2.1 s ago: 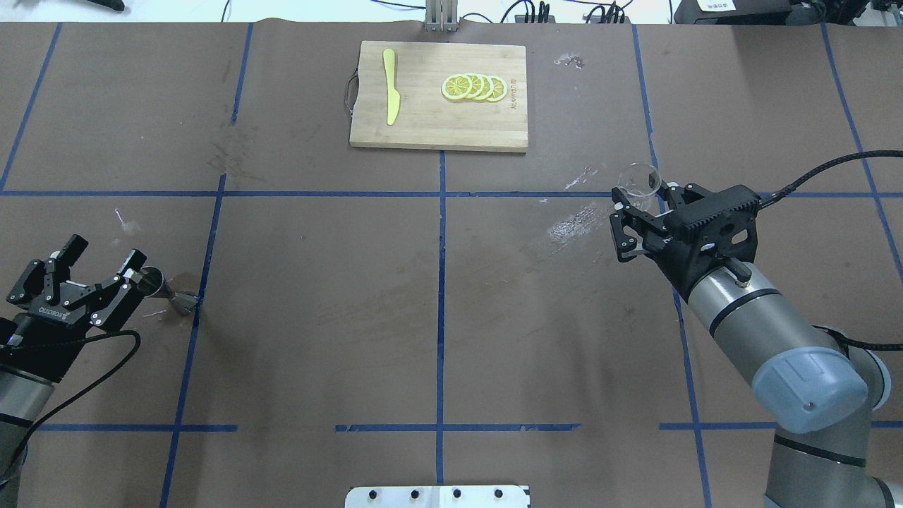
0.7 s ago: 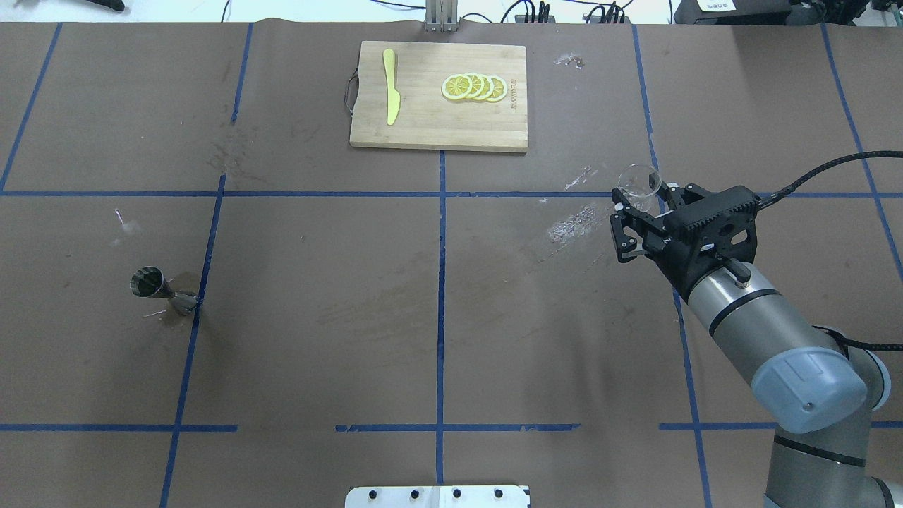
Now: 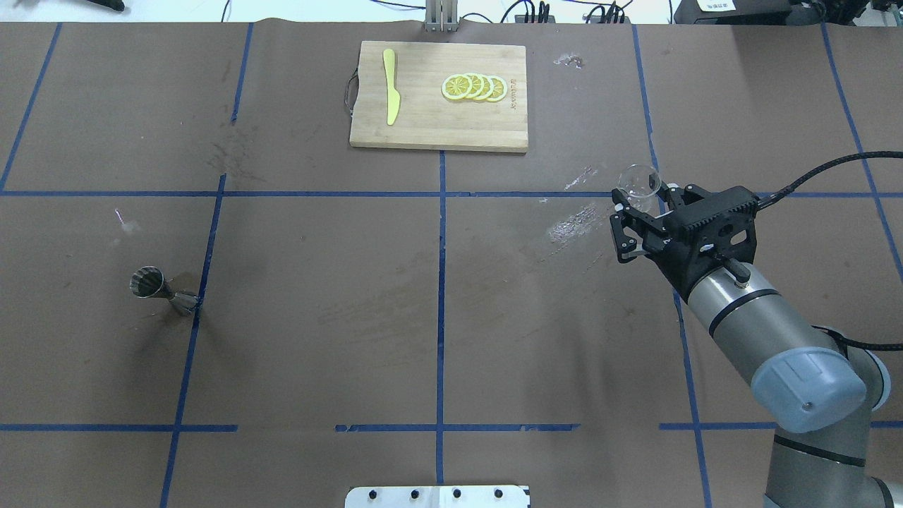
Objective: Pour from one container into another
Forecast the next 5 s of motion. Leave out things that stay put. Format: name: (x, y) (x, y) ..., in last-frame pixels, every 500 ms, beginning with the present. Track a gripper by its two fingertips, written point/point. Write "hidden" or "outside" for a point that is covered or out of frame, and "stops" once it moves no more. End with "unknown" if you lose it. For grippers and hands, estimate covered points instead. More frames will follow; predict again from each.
small clear glass cup: (638, 186) (638, 186) (659, 195) (683, 206) (705, 213) (720, 226) (720, 252) (708, 269) (696, 277) stops
robot's right gripper: (615, 193)/(647, 180) (615, 194)/(647, 181) (612, 196)/(644, 183) (637, 204)/(668, 195) (686, 215)/(716, 210) (703, 222)/(733, 219) (698, 249)/(727, 247) (682, 263)/(711, 260) (675, 270)/(703, 267) stops

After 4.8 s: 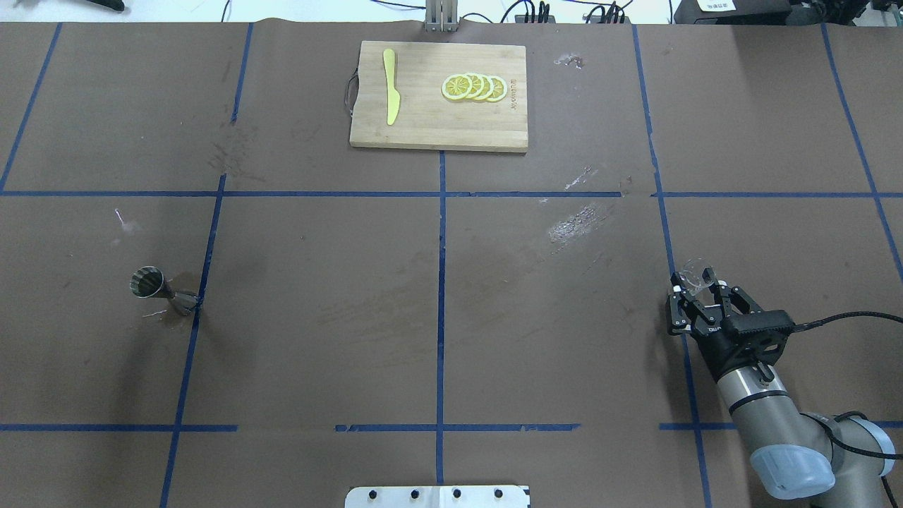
robot's right gripper: (673, 274)/(700, 271) (669, 276)/(704, 272) (662, 281)/(714, 275) (668, 276)/(720, 270) (674, 249)/(726, 244) (698, 216)/(748, 208) (809, 197)/(858, 185) outside outside outside outside

